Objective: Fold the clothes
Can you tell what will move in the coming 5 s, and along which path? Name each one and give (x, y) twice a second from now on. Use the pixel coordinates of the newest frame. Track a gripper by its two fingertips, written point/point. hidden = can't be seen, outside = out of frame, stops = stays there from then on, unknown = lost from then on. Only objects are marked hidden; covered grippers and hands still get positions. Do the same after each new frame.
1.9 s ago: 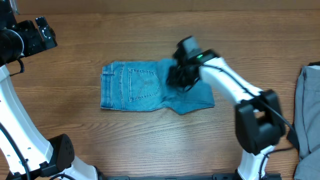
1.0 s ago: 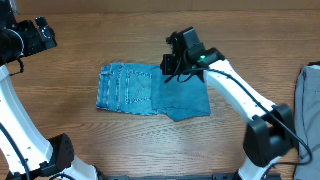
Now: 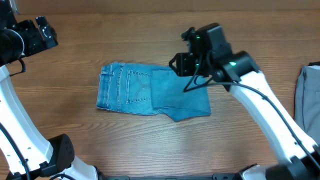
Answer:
blue denim jeans: (153, 90) (153, 90) (153, 90) (157, 92) (146, 93) (117, 77) (130, 82) (135, 83) (135, 83) (135, 82) (138, 83)
robot's left gripper: (24, 46)/(55, 32) (46, 62)/(72, 47) (95, 89)/(110, 82) (108, 87)/(111, 86) (104, 90)/(105, 90) (86, 51)/(86, 50) (130, 64)/(131, 64) (148, 80)/(167, 80) (127, 62)/(144, 57) (104, 52)/(113, 49) (105, 51)/(110, 50)
robot's right gripper: (171, 65)/(180, 64) (173, 69)/(196, 68) (176, 70)/(198, 69) (178, 71)/(202, 71) (180, 73)/(204, 72) (180, 73)/(204, 72) (181, 74)/(206, 74) (182, 74)/(206, 74) (180, 68)/(199, 67) (158, 63)/(167, 61) (152, 93)/(154, 92)

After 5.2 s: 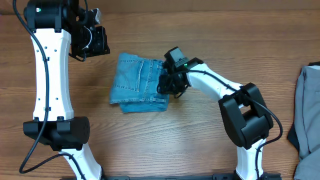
blue denim jeans: (140, 84) (143, 85) (144, 86) (145, 87) (145, 87) (145, 87) (145, 87) (145, 87) (146, 87) (134, 90) (69, 89)
robot's left gripper: (105, 52)/(109, 52) (126, 77)/(126, 77) (131, 97)/(132, 97) (129, 89)/(130, 89) (129, 52)/(130, 52) (130, 67)/(131, 67) (109, 52)/(115, 50) (106, 77)/(126, 71) (125, 84)/(133, 81) (121, 84)/(121, 83) (41, 107)/(41, 105)
robot's right gripper: (162, 92)/(164, 92) (162, 66)/(163, 66) (160, 78)/(161, 78) (175, 79)/(176, 79) (159, 87)/(160, 87) (167, 109)/(167, 109) (176, 103)/(180, 103) (176, 93)/(186, 93) (176, 94)/(186, 93) (177, 97)/(188, 96) (177, 97)/(188, 97)

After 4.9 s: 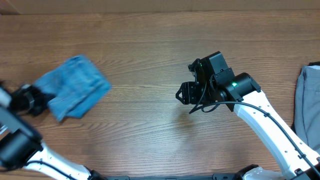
blue denim jeans: (73, 87) (54, 97) (42, 102) (42, 102) (42, 100) (45, 97) (52, 94) (58, 91) (58, 91) (58, 89) (55, 81)
robot's left gripper: (54, 99)/(54, 98) (31, 124)/(31, 115) (3, 124)/(6, 112) (51, 104)/(51, 104) (71, 104)/(71, 103) (59, 87)/(63, 84) (64, 98)/(64, 98) (76, 84)/(77, 83) (55, 78)/(57, 77) (58, 96)/(60, 95) (55, 81)/(57, 79)

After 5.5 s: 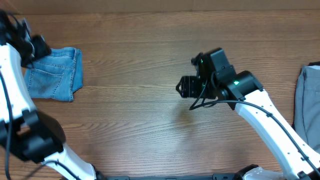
robot's left gripper: (38, 54)/(51, 48) (45, 66)/(82, 66) (39, 75)/(77, 72) (39, 76)/(77, 72) (38, 76)/(76, 72) (38, 76)/(76, 72) (38, 76)/(76, 72) (38, 76)/(76, 72) (38, 76)/(76, 72) (35, 47)/(75, 47) (60, 64)/(97, 68)
robot's right gripper: (177, 88)/(192, 88) (202, 57)/(233, 53) (215, 69)/(248, 65) (217, 63)/(251, 58) (236, 81)/(266, 80) (232, 103)/(259, 102) (228, 104)/(253, 102) stops

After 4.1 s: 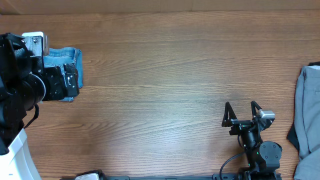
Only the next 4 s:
robot's left gripper: (38, 76)/(76, 72) (39, 44)/(79, 45) (62, 70)/(98, 75) (78, 98)/(109, 102) (91, 101)/(118, 106) (90, 104)/(117, 107) stops

